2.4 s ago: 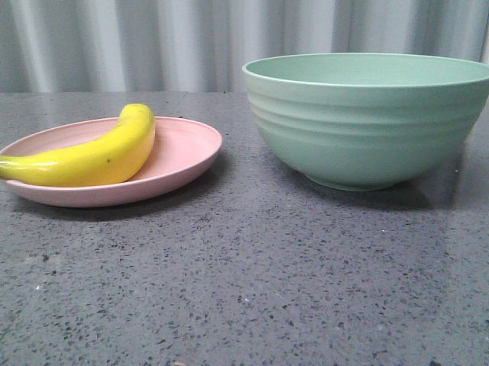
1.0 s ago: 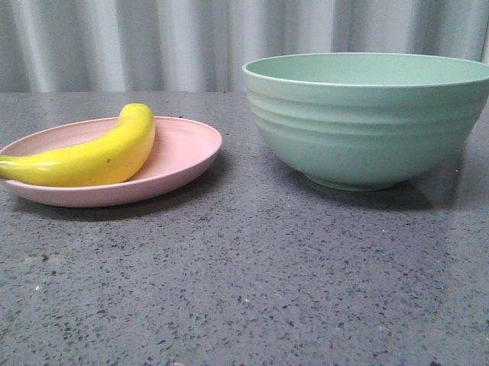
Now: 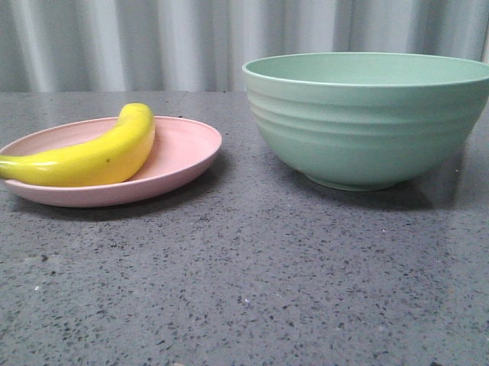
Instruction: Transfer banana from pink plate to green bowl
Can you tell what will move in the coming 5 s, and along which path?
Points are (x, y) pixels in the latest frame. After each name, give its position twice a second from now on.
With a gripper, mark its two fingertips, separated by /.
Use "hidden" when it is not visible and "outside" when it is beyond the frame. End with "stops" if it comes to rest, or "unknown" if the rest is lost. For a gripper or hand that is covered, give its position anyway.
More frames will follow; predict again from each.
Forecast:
left gripper: outside outside outside outside outside outside outside outside outside (114, 155)/(65, 146) (120, 169)/(76, 154)

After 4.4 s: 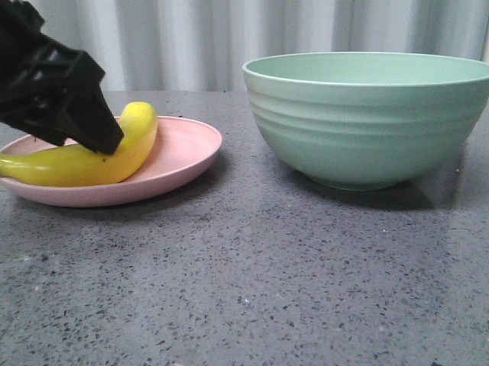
yellow banana: (89, 152) (85, 151) (82, 150) (122, 110) (184, 58) (216, 64) (217, 68) (220, 71) (230, 65) (320, 54) (371, 79)
left gripper: (113, 153)/(63, 145) (119, 166)/(74, 152) (123, 176)/(82, 158) (173, 136)/(130, 119) (249, 85)/(204, 69) (287, 95)/(238, 76) (288, 99)/(240, 80) (291, 92)/(238, 76) (299, 38)/(222, 35) outside outside
right gripper: outside outside outside outside outside (384, 48)/(379, 31) (344, 56)/(327, 32) (326, 55)/(296, 25) (332, 45)/(305, 19) (397, 22)/(363, 5) (435, 31)/(374, 19)

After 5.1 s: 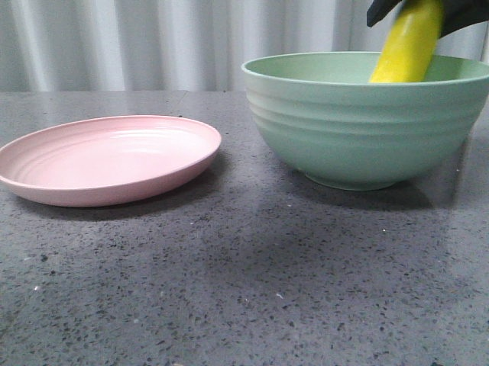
right gripper: (439, 37)/(370, 25) (436, 19)/(387, 1) outside outside outside outside outside outside outside outside outside

